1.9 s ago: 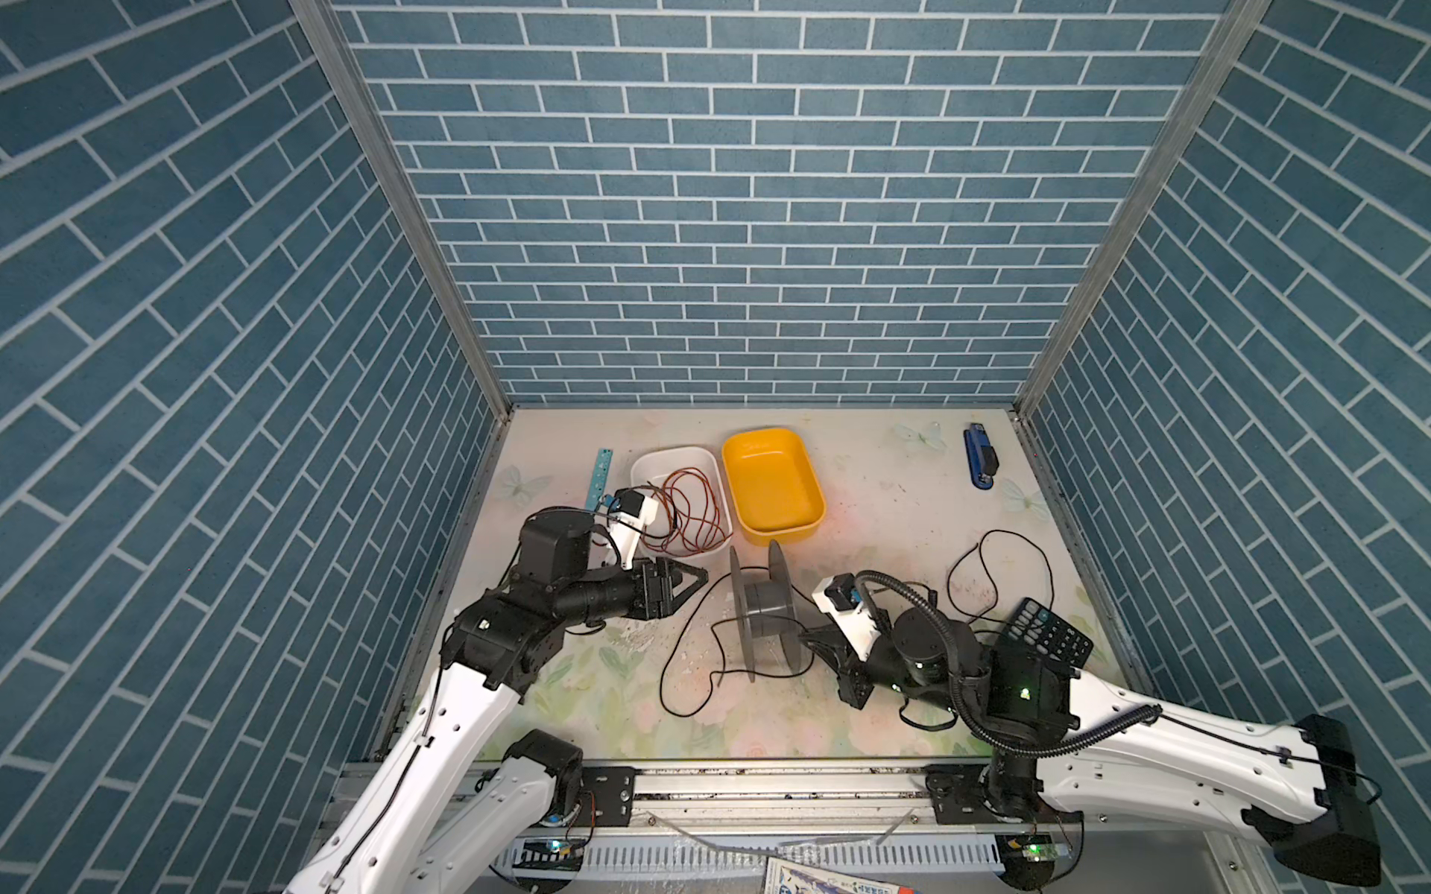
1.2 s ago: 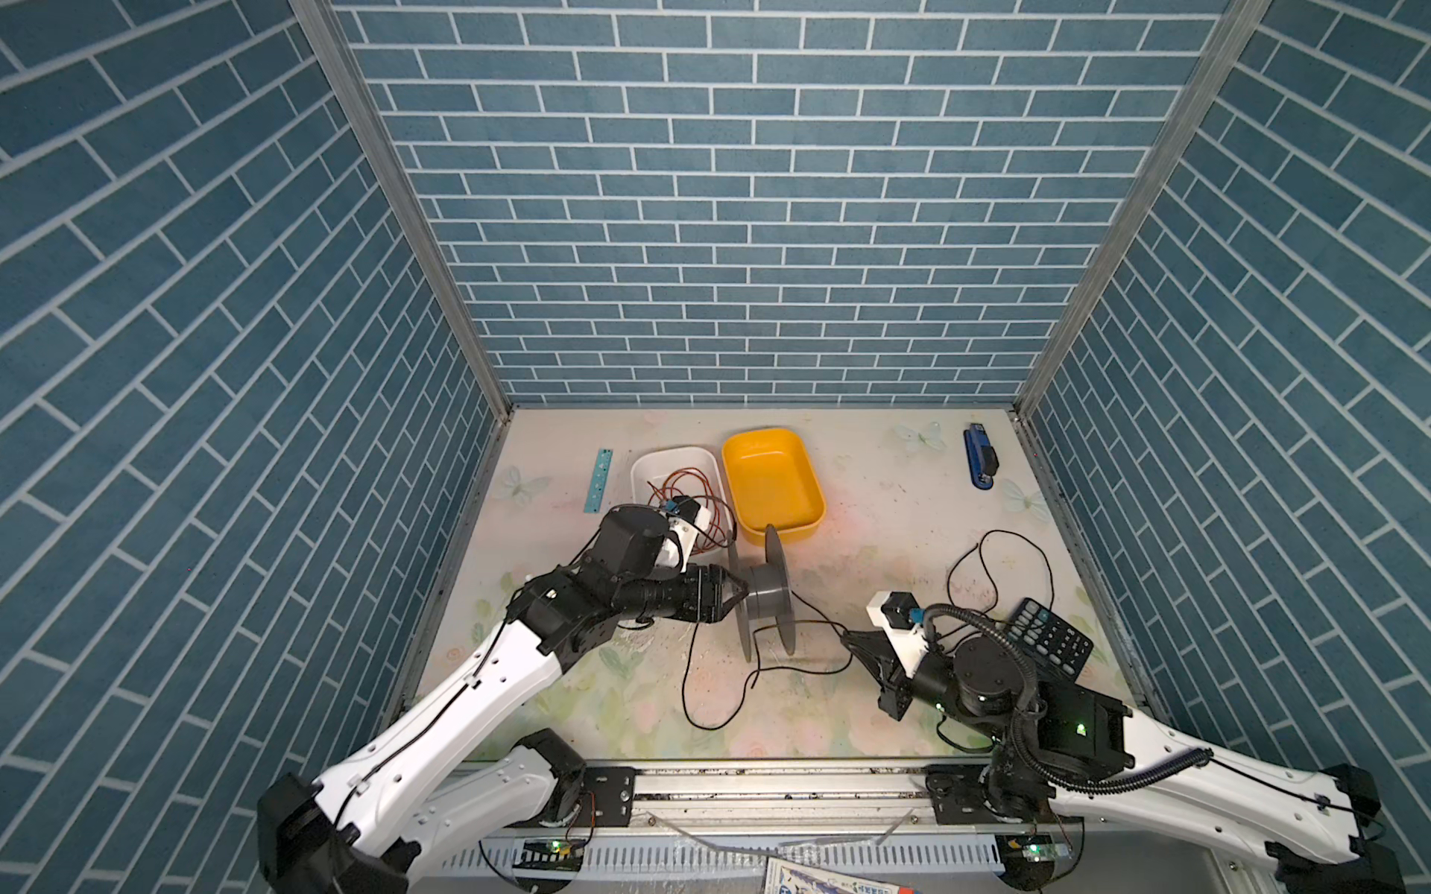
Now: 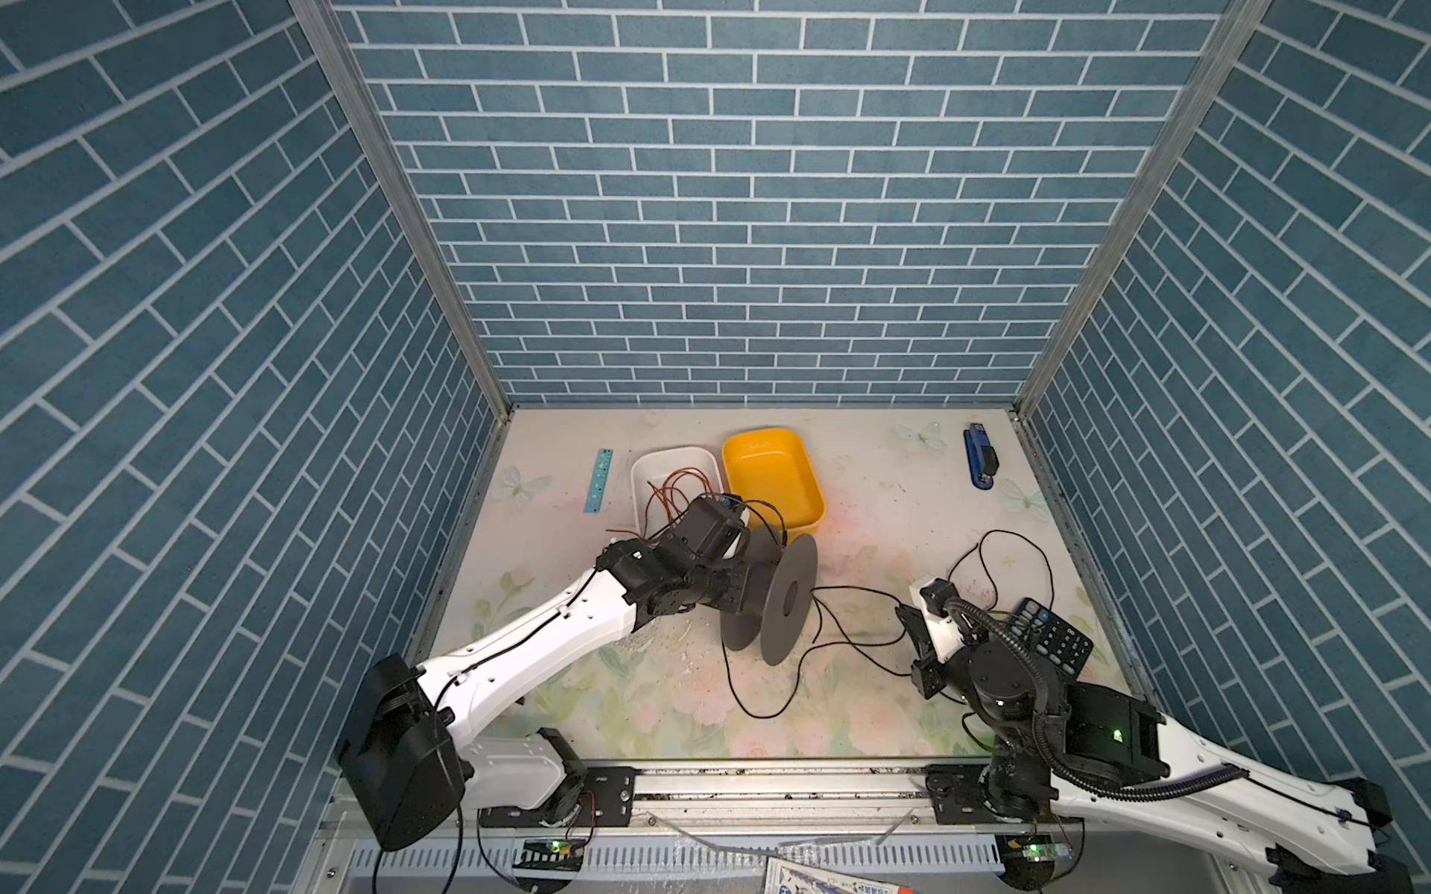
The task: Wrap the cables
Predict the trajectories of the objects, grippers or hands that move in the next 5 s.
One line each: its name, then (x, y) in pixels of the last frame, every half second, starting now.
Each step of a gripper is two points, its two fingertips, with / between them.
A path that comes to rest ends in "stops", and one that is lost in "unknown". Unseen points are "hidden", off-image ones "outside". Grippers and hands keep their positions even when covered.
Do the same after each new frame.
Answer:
dark grey spool: (767, 595) (740, 574) (729, 590) (727, 595) (732, 591) (730, 592) (727, 598) (724, 604) (721, 609) stops
black cable: (888, 637) (912, 621) (915, 612) (912, 608) (905, 608) (900, 615) stops
robot's left gripper: (740, 581)/(742, 581) (710, 561)/(712, 562) (683, 587)/(685, 588) (705, 580)/(707, 581) (699, 564)/(724, 576) (667, 569)/(717, 589) (642, 612)/(687, 620) (651, 613)/(693, 621) (683, 589)/(713, 595) (694, 592)/(709, 594) (696, 593)/(699, 594)
robot's right gripper: (896, 610)/(897, 610) (942, 571)/(943, 571) (989, 510)/(991, 510) (927, 498)/(928, 498) (883, 515)/(884, 514) (853, 544)/(855, 544) (782, 590)/(783, 589) (782, 578)/(783, 577) (780, 580)/(781, 579) (775, 588)/(776, 587) (767, 592)/(776, 584)

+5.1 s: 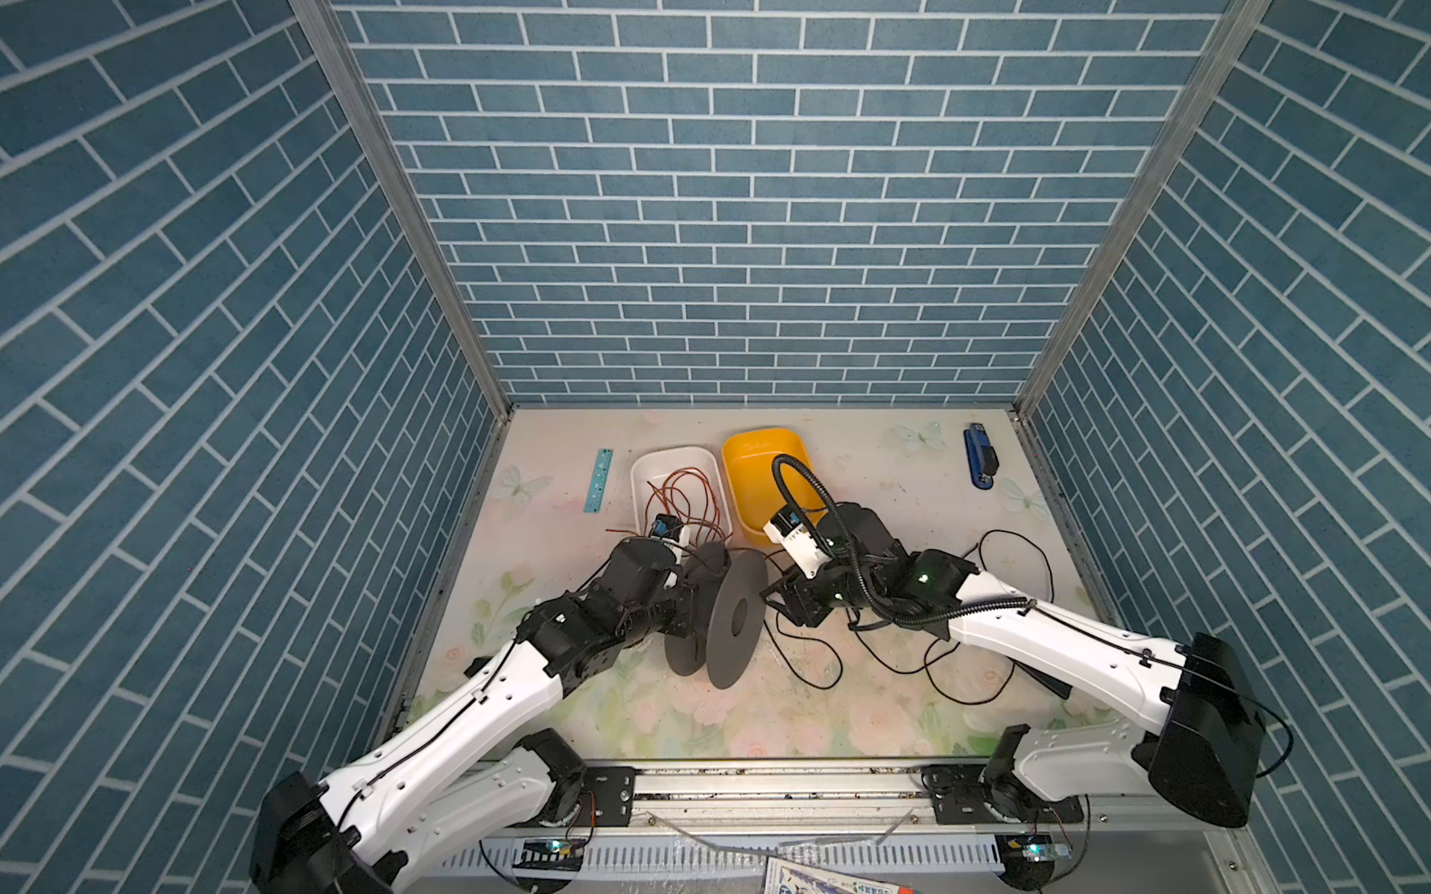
dark grey spool: (715, 612) (703, 594) (699, 583) (702, 578) (698, 577) (700, 568) (693, 536) (671, 508) (668, 491) (674, 495) (677, 514)
black cable: (892, 621) (885, 621) (879, 621) (877, 621) (876, 618) (880, 617) (877, 616) (871, 615) stops
robot's left gripper: (693, 590)/(696, 591) (682, 559)/(685, 560) (680, 544)/(683, 545) (682, 540)/(686, 541) (670, 539)/(673, 540) (674, 542)/(678, 543) (664, 510)/(667, 510) (633, 502)/(635, 500) (626, 490)/(629, 488) (641, 493)/(644, 491) (648, 515)/(652, 514)
robot's right gripper: (762, 597)/(783, 578) (780, 610)/(810, 580) (775, 624)/(808, 591) (752, 625)/(776, 596) (760, 604)/(760, 603) (794, 564)/(795, 563) (784, 597)/(785, 596) (771, 605)/(772, 604) (720, 612)/(721, 611) (696, 609)/(697, 608) (697, 580)/(699, 579)

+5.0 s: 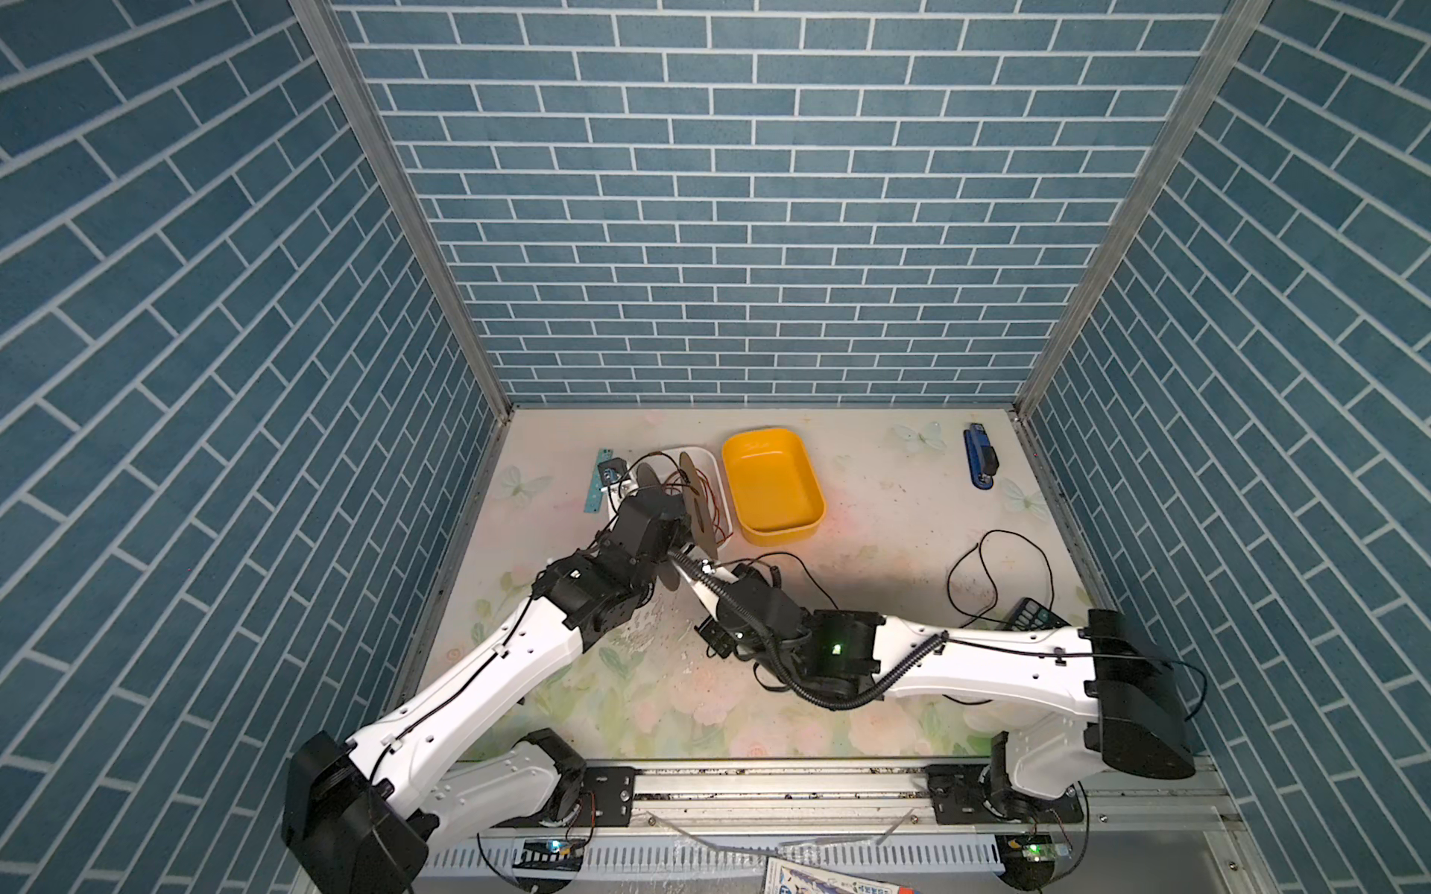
dark grey spool: (677, 514) (693, 545) (693, 563) (691, 582) (695, 586) (704, 577) (710, 553) (707, 536) (706, 516) stops
black cable: (865, 608) (881, 610) (886, 610) (890, 610) (894, 610) (899, 610) (900, 610) (896, 611) stops
robot's left gripper: (649, 515)/(652, 514) (662, 522)/(666, 522) (674, 530)/(677, 530) (673, 551)/(676, 552) (685, 553)/(688, 554) (685, 539)/(688, 540) (690, 520)/(693, 521) (678, 501)/(681, 501) (670, 493)/(673, 492) (644, 497)/(647, 496) (647, 499)/(651, 498)
robot's right gripper: (697, 580)/(699, 579) (723, 553)/(724, 552) (733, 540)/(734, 539) (748, 528)/(754, 523) (770, 527)/(772, 525) (771, 566)/(787, 553) (780, 579)/(794, 567) (797, 562)/(798, 562) (780, 591)/(781, 591) (745, 598)/(746, 597) (726, 590)/(728, 589)

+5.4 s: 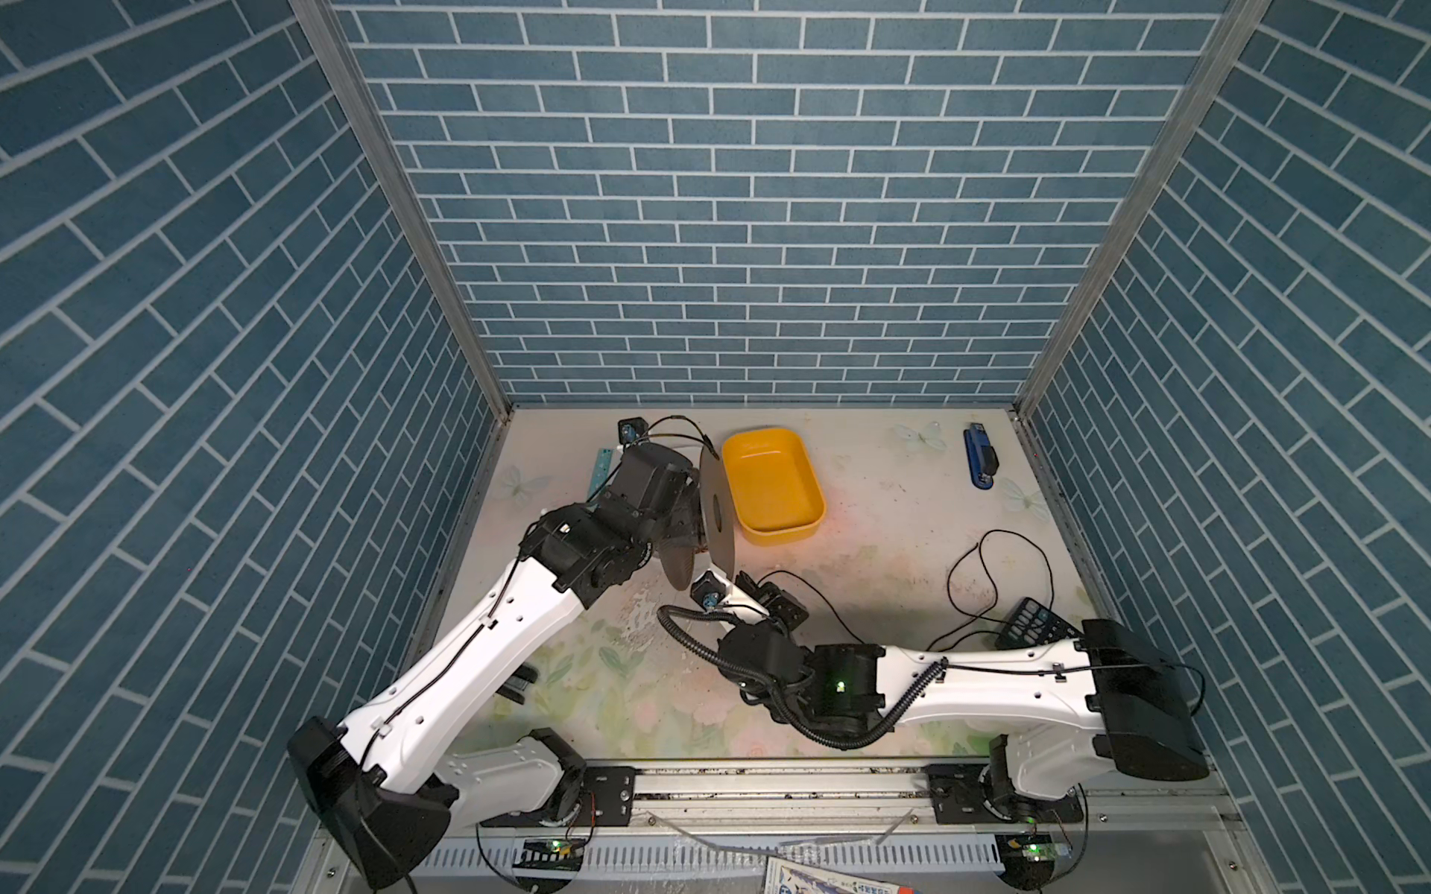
dark grey spool: (698, 512) (688, 534) (686, 565) (682, 592) (695, 606) (699, 586) (703, 565) (707, 545) (707, 516) (693, 508) (692, 507)
black cable: (886, 615) (890, 616) (894, 617) (903, 615) (908, 610) (912, 610) (917, 610) (921, 610) (915, 610) (905, 612) (900, 611)
robot's left gripper: (661, 494)/(665, 494) (664, 518)/(667, 518) (667, 533)/(671, 533) (672, 556)/(675, 557) (684, 567)/(687, 568) (689, 531)/(693, 532) (688, 513)/(692, 514) (682, 503)/(686, 503) (677, 487)/(680, 487) (660, 482)/(662, 480) (651, 491)/(654, 491)
robot's right gripper: (739, 577)/(741, 575) (722, 565)/(728, 559) (731, 552)/(737, 545) (753, 536)/(759, 529) (781, 521)/(786, 517) (787, 547)/(800, 537) (797, 569)/(814, 556) (819, 572)/(821, 570) (812, 589)/(813, 588) (757, 607)/(758, 606) (711, 603)/(712, 602)

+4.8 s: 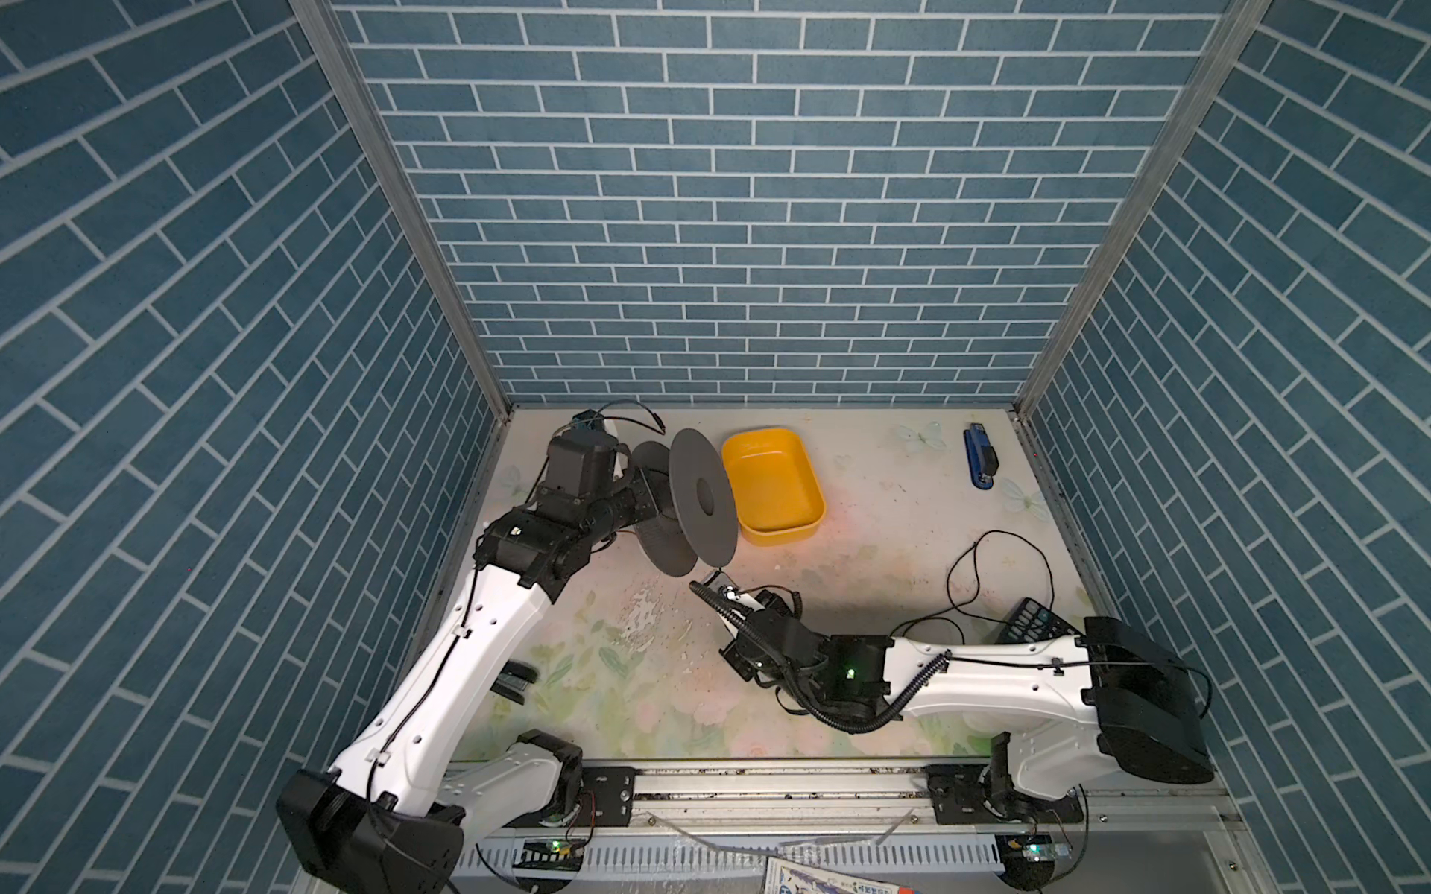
dark grey spool: (684, 503) (703, 513) (708, 525) (707, 552) (707, 579) (709, 594) (712, 581) (716, 570) (717, 557) (712, 539) (700, 521)
black cable: (899, 612) (902, 609) (904, 606) (905, 602) (906, 596) (911, 582) (915, 577) (917, 581) (919, 586) (915, 589) (899, 597)
robot's left gripper: (647, 483)/(650, 482) (671, 494)/(675, 494) (679, 507)/(682, 507) (691, 519)/(694, 519) (694, 542)/(698, 542) (695, 557)/(699, 559) (695, 535)/(699, 536) (699, 517)/(702, 519) (698, 515)/(702, 516) (681, 505)/(683, 505) (663, 500)/(666, 499)
robot's right gripper: (722, 607)/(723, 606) (717, 586)/(718, 585) (742, 572)/(745, 569) (750, 555)/(753, 552) (764, 537)/(767, 534) (782, 522)/(785, 520) (797, 542)/(811, 532) (807, 564)/(823, 553) (822, 570)/(830, 564) (822, 572)/(823, 571) (780, 612)/(781, 611)

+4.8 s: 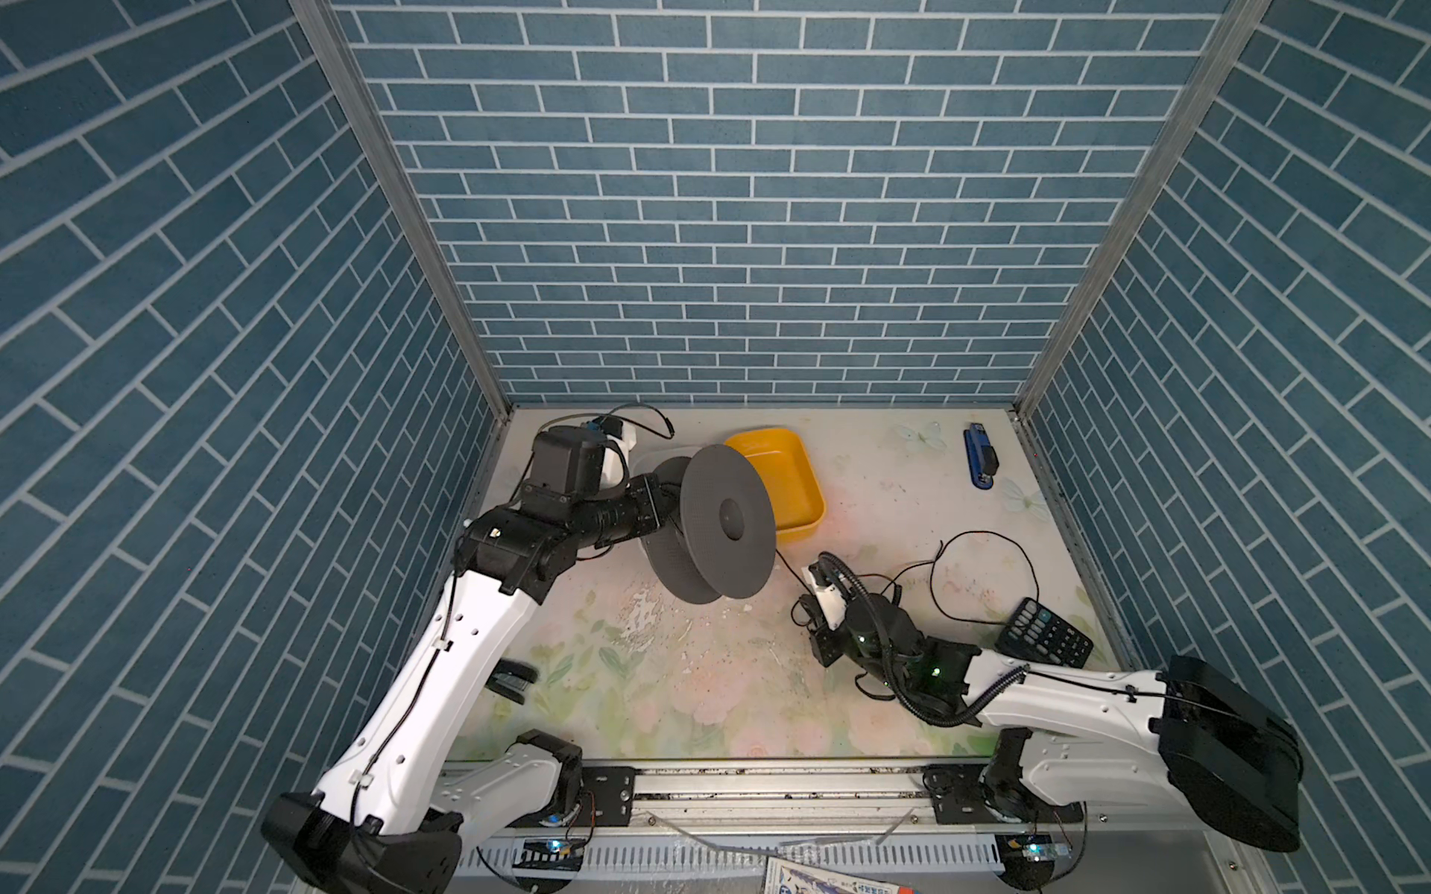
dark grey spool: (707, 525) (702, 525) (706, 533) (712, 545) (717, 554) (709, 581) (709, 608) (712, 618) (721, 605) (729, 591) (733, 586)
black cable: (910, 595) (886, 600) (865, 605) (861, 607) (861, 608) (856, 603) (859, 599) (868, 593) stops
robot's left gripper: (673, 499)/(676, 498) (642, 501)/(644, 500) (666, 514)/(670, 513) (687, 517)/(690, 517) (695, 526)/(698, 527) (691, 547)/(694, 547) (695, 566)/(699, 567) (699, 581)/(703, 582) (700, 556)/(703, 557) (709, 540)/(712, 540) (695, 527)/(697, 527)
robot's right gripper: (801, 601)/(802, 600) (733, 619)/(734, 618) (715, 611)/(716, 610) (744, 615)/(745, 613) (746, 607)/(747, 605) (745, 571)/(751, 564) (762, 544)/(769, 537) (779, 528)/(791, 519) (787, 568)/(820, 542) (812, 570)/(849, 549) (847, 546)/(857, 544)

